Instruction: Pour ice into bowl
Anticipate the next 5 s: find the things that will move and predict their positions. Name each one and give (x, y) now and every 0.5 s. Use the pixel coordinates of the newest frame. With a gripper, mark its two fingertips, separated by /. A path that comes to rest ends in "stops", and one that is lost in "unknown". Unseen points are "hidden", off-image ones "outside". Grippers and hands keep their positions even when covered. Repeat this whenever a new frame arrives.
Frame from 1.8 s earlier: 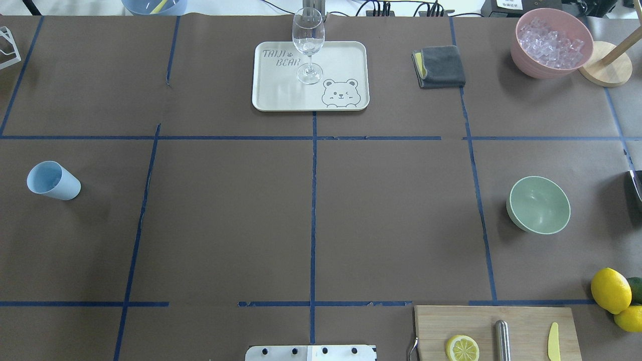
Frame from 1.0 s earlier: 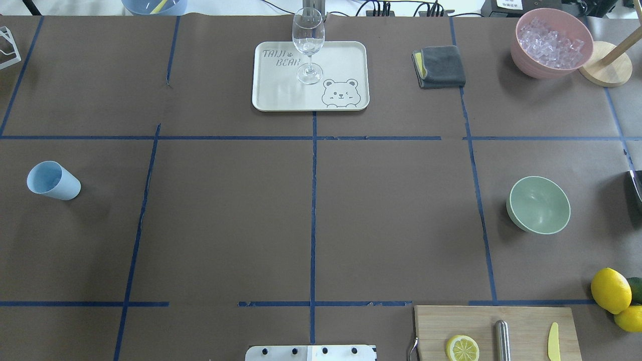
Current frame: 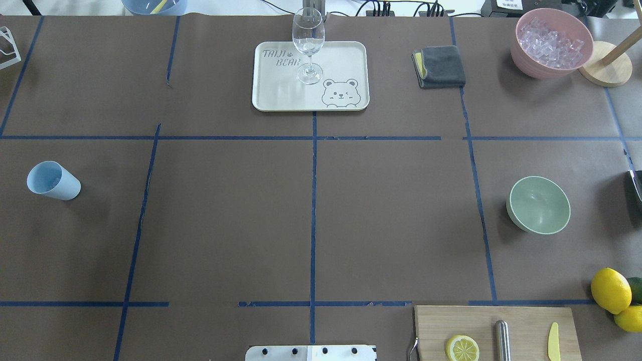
green bowl: (539, 206) (539, 206) (539, 206) (539, 206) (538, 205) (531, 204) (524, 203) (509, 198) (445, 166) (371, 174) (315, 181)
robot's right gripper: outside outside (588, 157)/(619, 146) (551, 177)/(589, 172) (549, 201)/(586, 198) (554, 210)/(577, 208) (561, 210)/(563, 209) (536, 194)/(538, 194) (469, 169)/(471, 169) (398, 179)/(400, 179) (340, 182)/(342, 182)

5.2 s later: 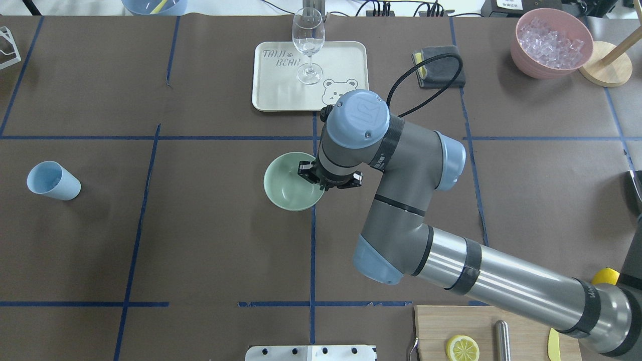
green bowl: (294, 182) (286, 191) stops
robot's left gripper: outside outside outside outside outside outside outside outside outside (13, 114)/(46, 126) outside/(28, 143)
robot's right gripper: (324, 186)/(326, 186) (314, 196)/(316, 196) (309, 191)/(318, 192) (313, 158)/(350, 164) (414, 128)/(454, 125) (591, 118)/(628, 102) outside outside outside outside outside

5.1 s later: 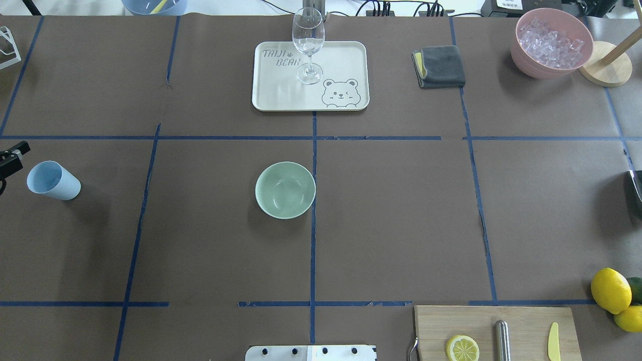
robot's left gripper: outside/(27, 145) (10, 163)/(50, 170) (15, 179)/(54, 183) (19, 185)/(58, 189) (37, 187)/(74, 191) (39, 188)/(76, 191) (46, 188)/(83, 192) (39, 182)/(76, 184) (37, 181)/(74, 183) (46, 182)/(82, 184) (54, 180)/(80, 181)

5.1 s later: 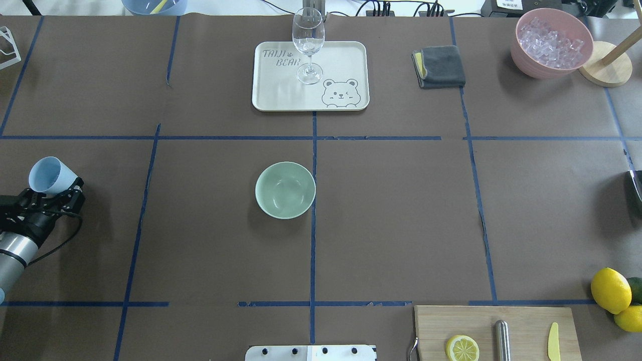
light blue cup: (54, 176) (72, 167) (90, 158) (133, 146) (186, 140) (222, 143) (243, 153) (250, 171) (252, 177) (247, 162) (250, 157)
small batch of ice cubes: hidden hidden (99, 158) (133, 150) (185, 142) (220, 146) hidden hidden (289, 198) (283, 194) (283, 193)
robot's left gripper: (55, 179)/(81, 181) (58, 168)/(85, 173) (79, 154)/(106, 164) (127, 138)/(152, 154) (184, 125)/(205, 144) (216, 127)/(234, 147) (229, 128)/(238, 150) (242, 153)/(242, 171) (249, 157)/(244, 173) (242, 140)/(236, 157) (250, 136)/(239, 151)

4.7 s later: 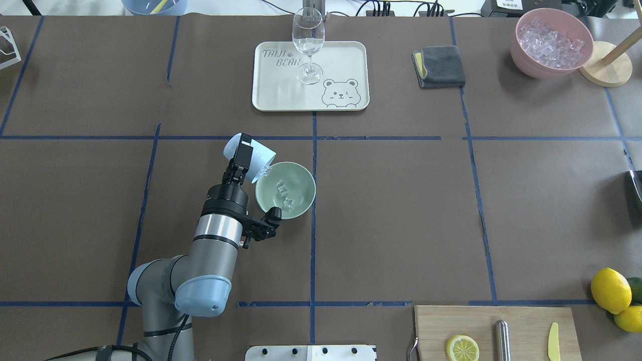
light blue cup: (250, 157) (250, 157) (251, 156) (250, 143) (231, 124) (180, 116) (110, 128) (52, 139) (36, 147) (35, 157) (45, 170)
robot's left gripper: (247, 137)/(238, 153) (249, 136)/(239, 152) (249, 135)/(239, 151) (246, 120)/(241, 138) (227, 97)/(234, 121) (168, 103)/(187, 127) (104, 123)/(129, 141) (55, 144)/(81, 153) (30, 150)/(56, 152) (38, 164)/(64, 166) (46, 175)/(72, 177)

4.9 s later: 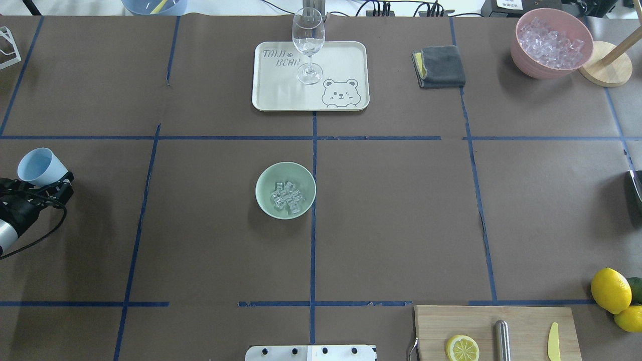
light blue cup: (44, 168) (49, 177) (51, 181) stops
robot's left gripper: (45, 173)/(71, 175) (50, 181)/(76, 183) (43, 182)/(78, 185) (29, 170)/(66, 173) (19, 157)/(57, 164) (2, 120)/(42, 140) outside outside outside outside outside
robot's right gripper: outside outside outside outside outside outside outside outside outside outside (559, 149)/(593, 144)

